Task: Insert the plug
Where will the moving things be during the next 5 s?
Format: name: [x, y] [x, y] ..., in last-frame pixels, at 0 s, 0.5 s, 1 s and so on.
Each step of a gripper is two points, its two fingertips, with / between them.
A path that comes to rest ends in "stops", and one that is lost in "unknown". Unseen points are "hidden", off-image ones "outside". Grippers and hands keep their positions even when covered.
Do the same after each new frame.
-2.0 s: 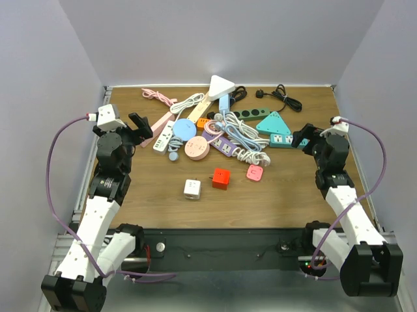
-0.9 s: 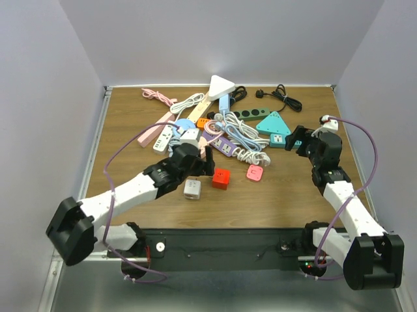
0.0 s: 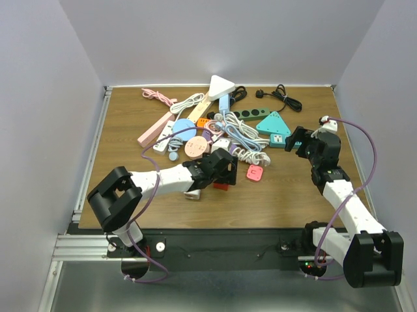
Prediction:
red cube plug adapter: [222, 179] [223, 180] [219, 163] [224, 164] [225, 164] [225, 164] [225, 165] [224, 167] [226, 169] [230, 172] [229, 172]
robot's left gripper: [216, 174]/[235, 177] [218, 174]/[232, 177] [213, 161]/[227, 159] [213, 161]/[232, 159] [207, 148]/[227, 149] [224, 147]/[239, 151] [223, 151]/[239, 155] [219, 160]/[234, 162] [218, 170]/[233, 170] [223, 175]/[237, 174] [193, 165]/[210, 162]
robot's right gripper: [287, 138]/[308, 143] [284, 136]/[304, 141] [254, 154]/[273, 155] [253, 154]/[273, 156] [252, 160]/[271, 160] [240, 169]/[260, 167] [235, 169]/[254, 166] [230, 170]/[249, 167] [236, 164]/[256, 163] [238, 156]/[258, 157] [221, 157]/[240, 154]

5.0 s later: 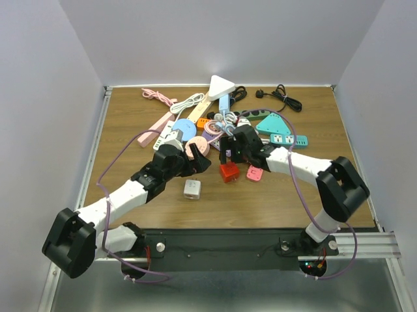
red cube plug adapter: [229, 172] [230, 172] [230, 172] [224, 160] [219, 146] [221, 148] [223, 149] [223, 150] [224, 150] [221, 147] [221, 148]
robot's left gripper: [193, 165]/[210, 162] [188, 170]/[205, 167] [188, 172]/[205, 170] [195, 171]/[212, 171] [198, 162]/[214, 158] [206, 151]/[220, 148] [210, 150]/[223, 148] [211, 151]/[224, 150] [211, 152]/[224, 152] [209, 163]/[223, 162] [208, 164]/[222, 163]
robot's right gripper: [221, 157]/[240, 154] [218, 164]/[237, 158] [216, 172]/[233, 164] [215, 163]/[227, 157] [209, 141]/[224, 140] [209, 144]/[223, 144] stops

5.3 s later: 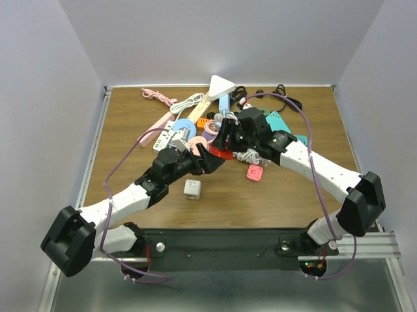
red cube plug adapter: [222, 149] [222, 150] [222, 152] [221, 157] [222, 162] [223, 167] [223, 170] [222, 167] [224, 146] [215, 138] [207, 138]
robot's left gripper: [209, 159]/[223, 159] [212, 155]/[226, 155] [216, 156]/[226, 157] [215, 159]/[225, 165] [214, 161]/[224, 171] [216, 165]/[225, 175] [215, 167]/[225, 178] [214, 166]/[224, 176] [204, 157]/[219, 166] [180, 162]/[196, 160] [177, 162]/[191, 156]
robot's right gripper: [211, 144]/[225, 146] [210, 146]/[224, 147] [211, 148]/[224, 149] [212, 155]/[225, 155] [210, 164]/[223, 164] [214, 159]/[226, 159] [214, 163]/[226, 163] [215, 168]/[225, 168] [217, 149]/[228, 148] [210, 138]/[219, 132] [202, 142]/[210, 132]

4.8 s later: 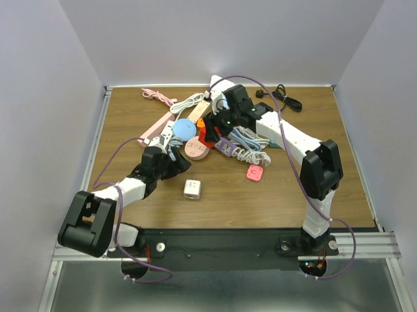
red cube plug adapter: [209, 136] [205, 139] [203, 141] [201, 143] [202, 144] [202, 143] [203, 144] [202, 144] [201, 144] hidden hidden
round blue power socket: [184, 129] [184, 129] [184, 127] [184, 123] [183, 122] [183, 121] [182, 120] [181, 120] [180, 119] [178, 116] [177, 114]
robot's left gripper: [176, 169]/[190, 163] [177, 162]/[191, 156] [179, 158]/[193, 152] [182, 156]/[194, 151] [184, 155]/[194, 150] [185, 154]/[194, 150] [187, 153]/[195, 149] [187, 153]/[196, 149] [184, 152]/[192, 148] [182, 148]/[190, 145] [184, 145]/[189, 142]
robot's right gripper: [205, 140]/[213, 132] [200, 145]/[208, 135] [199, 144]/[206, 134] [198, 149]/[205, 138] [200, 148]/[207, 137] [201, 146]/[208, 135] [202, 149]/[209, 137] [202, 149]/[209, 137] [201, 149]/[208, 137] [200, 147]/[207, 135] [199, 146]/[206, 134]

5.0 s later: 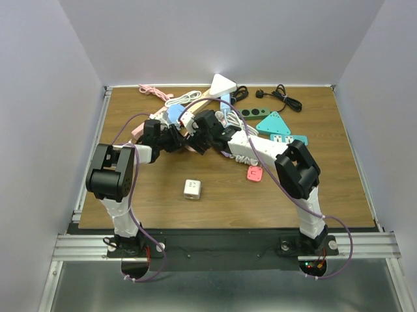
red cube plug adapter: hidden [197, 138] [196, 137] [200, 139] [215, 150] [220, 159] [223, 164] [225, 168] [227, 168] stops
white cube plug adapter: [192, 189] [192, 189] [192, 189] [192, 189] [192, 189] [192, 189] [192, 189] [192, 189] [194, 188] [201, 181] [209, 163]
round pink power socket: [194, 140] [194, 138] [194, 137] [198, 140] [211, 154] [216, 164] [218, 168] [220, 172] stops
small square pink adapter: [255, 174] [254, 175] [254, 176] [255, 180] [256, 188] [255, 191] stops
purple power strip: [217, 144] [217, 143] [217, 143] [222, 144] [230, 150] [236, 157] [238, 161] stops
coiled white cord with plug: [246, 159] [246, 159] [246, 160] [249, 164] [253, 172] [262, 177] [267, 179] stops
robot's left gripper: [184, 145]/[189, 142] [184, 142]/[189, 140] [184, 140]/[188, 139] [179, 142]/[189, 138] [170, 133]/[182, 131] [180, 152]/[193, 151] [185, 180]/[200, 178] [183, 185]/[198, 183] [186, 188]/[202, 187] [196, 183]/[209, 183] [205, 158]/[214, 155]
robot's right gripper: [198, 146]/[206, 134] [198, 143]/[206, 132] [198, 142]/[206, 131] [200, 143]/[209, 133] [214, 154]/[223, 144] [216, 166]/[224, 156] [221, 169]/[230, 159] [225, 175]/[238, 163] [228, 173]/[242, 162] [230, 164]/[247, 152] [220, 157]/[234, 139]

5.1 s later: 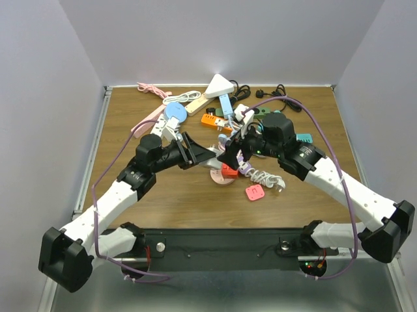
white cube plug adapter: [211, 159] [211, 155] [211, 152] [209, 151] [207, 150] [206, 151] [207, 159] [211, 163] [220, 160] [221, 158] [223, 162]
robot's left gripper: [207, 157]/[214, 153] [208, 156]/[211, 149] [208, 154]/[208, 147] [207, 154]/[205, 146] [207, 152]/[204, 144] [207, 154]/[203, 145] [205, 155]/[206, 146] [196, 152]/[205, 148] [190, 145]/[203, 156] [208, 151]/[224, 168] [215, 154]/[229, 176]
robot's right gripper: [216, 157]/[229, 139] [213, 162]/[220, 141] [212, 163]/[217, 144] [210, 163]/[214, 145] [209, 160]/[212, 144] [207, 160]/[211, 145] [209, 168]/[213, 156] [210, 169]/[216, 160] [221, 160]/[228, 157] [222, 159]/[228, 158] [223, 161]/[228, 161]

